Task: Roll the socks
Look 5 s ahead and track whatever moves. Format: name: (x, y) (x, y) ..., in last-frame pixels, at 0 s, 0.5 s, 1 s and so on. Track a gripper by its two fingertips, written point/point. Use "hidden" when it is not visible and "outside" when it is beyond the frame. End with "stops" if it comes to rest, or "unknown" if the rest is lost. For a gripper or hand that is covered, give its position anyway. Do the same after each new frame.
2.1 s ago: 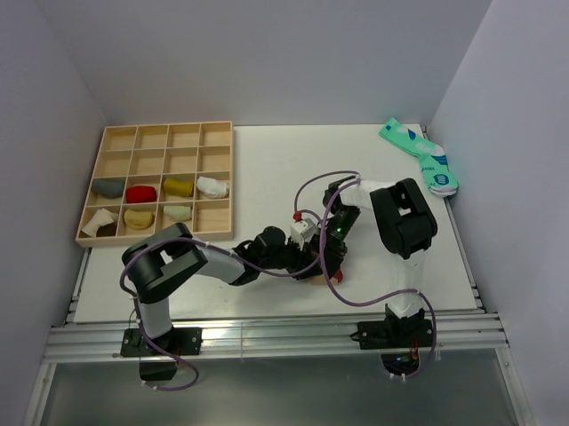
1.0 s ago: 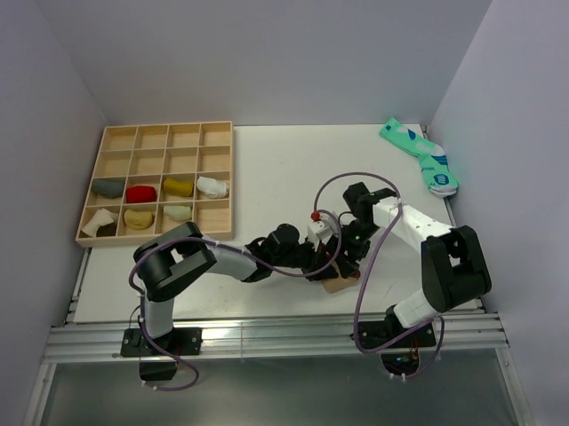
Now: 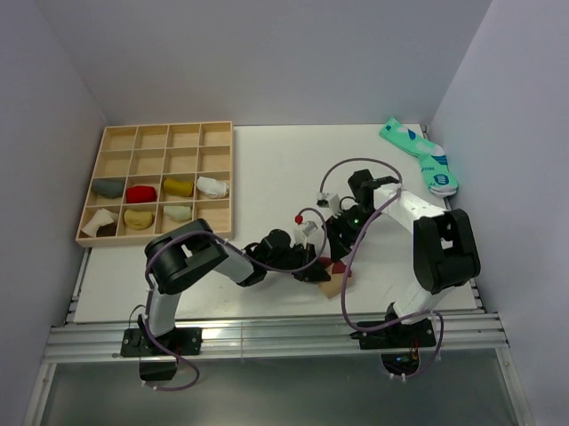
robot's left gripper: (328, 278)/(329, 279) (331, 278)/(332, 278) (325, 275)/(326, 275) (325, 275)/(326, 275) (325, 275)/(326, 275) (325, 275)/(326, 275) (325, 276)/(326, 275) (325, 275)/(325, 275) (324, 272)/(325, 272) (315, 258)/(319, 257) (287, 255)/(292, 253)
robot's right gripper: (333, 260)/(342, 249) (347, 251)/(354, 236) (353, 280)/(353, 254) (347, 289)/(341, 262) (345, 289)/(336, 262) (341, 288)/(333, 262) (338, 289)/(329, 263) (337, 286)/(329, 263) (338, 279)/(335, 267) (334, 276)/(333, 267) (331, 274)/(332, 266)

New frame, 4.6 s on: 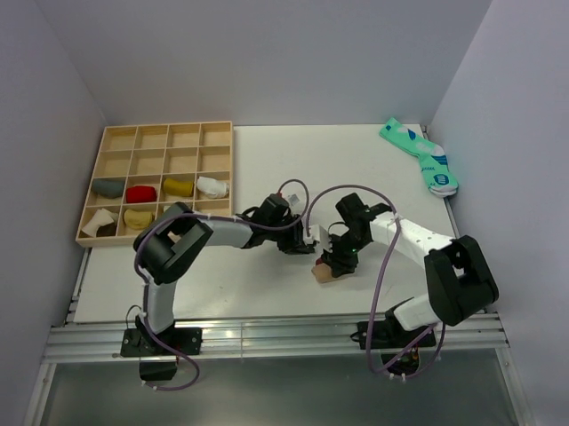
tan sock with red trim: (329, 271) (327, 268) (326, 267) (326, 267) (325, 263) (323, 256) (322, 243) (321, 232) (319, 234) (316, 234) (315, 237)
robot's left gripper: (308, 251)/(313, 250) (292, 260)/(298, 257) (305, 277)/(313, 273) (315, 282)/(321, 277) (317, 277)/(320, 269) (316, 270)/(320, 259) (314, 256)/(317, 244) (316, 255)/(319, 243) (313, 246)/(316, 234) (313, 240)/(315, 226) (313, 238)/(315, 225)
robot's right gripper: (333, 276)/(333, 267) (330, 272)/(331, 266) (328, 270)/(331, 265) (328, 269)/(331, 265) (328, 268)/(331, 264) (325, 260)/(329, 256) (324, 245)/(327, 241) (325, 231)/(329, 225) (321, 236)/(326, 230) (318, 235)/(323, 229) (315, 242)/(319, 235)

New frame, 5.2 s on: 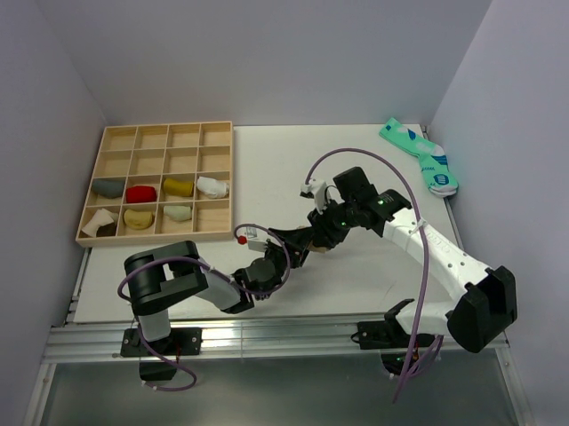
tan sock with red trim: (315, 238) (306, 234) (297, 230) (253, 217) (216, 212) (213, 214) (215, 210) (215, 209) (215, 210) (214, 212) (213, 215)
robot's left gripper: (313, 238)/(315, 226) (313, 237)/(315, 232) (305, 232)/(307, 228) (253, 214)/(254, 208) (204, 215)/(207, 208) (210, 216)/(213, 209) (212, 207)/(214, 200) (212, 208)/(215, 201) (211, 209)/(215, 202) (211, 210)/(215, 203) (210, 217)/(215, 211)
robot's right gripper: (314, 244)/(318, 237) (317, 249)/(320, 242) (318, 254)/(328, 235) (336, 236)/(350, 218) (342, 229)/(357, 212) (344, 228)/(359, 211) (346, 227)/(360, 210) (347, 228)/(360, 210) (348, 230)/(361, 213) stops

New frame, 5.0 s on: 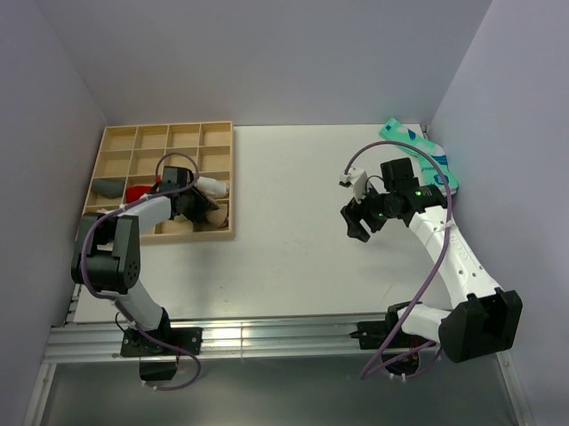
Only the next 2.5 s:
tan sock with red trim: (213, 215) (212, 217) (206, 222) stops
robot's left gripper: (210, 217)/(215, 211) (208, 219)/(214, 211) (199, 228)/(214, 212) (188, 233)/(205, 215) (172, 218)/(193, 198) (251, 196)/(281, 189)

